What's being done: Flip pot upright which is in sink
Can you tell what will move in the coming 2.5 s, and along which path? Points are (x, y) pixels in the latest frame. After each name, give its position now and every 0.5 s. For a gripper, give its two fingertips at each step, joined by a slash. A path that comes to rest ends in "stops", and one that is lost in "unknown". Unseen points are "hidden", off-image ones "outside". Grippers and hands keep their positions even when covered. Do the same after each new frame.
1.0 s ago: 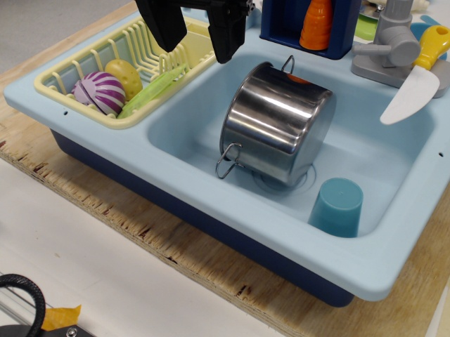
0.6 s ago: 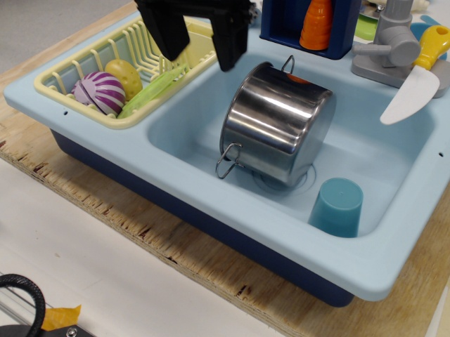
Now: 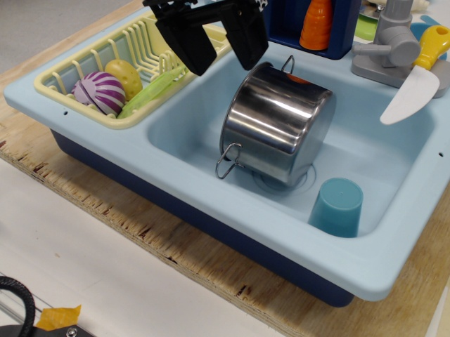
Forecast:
stainless steel pot: (276, 124) (276, 124) (280, 126) (283, 130) (265, 124) (289, 143)
black robot gripper: (202, 73)/(249, 67) (222, 90)/(267, 74) (251, 106)/(289, 93) (283, 118)/(309, 114) (292, 119)/(306, 124) (311, 123)/(326, 127)

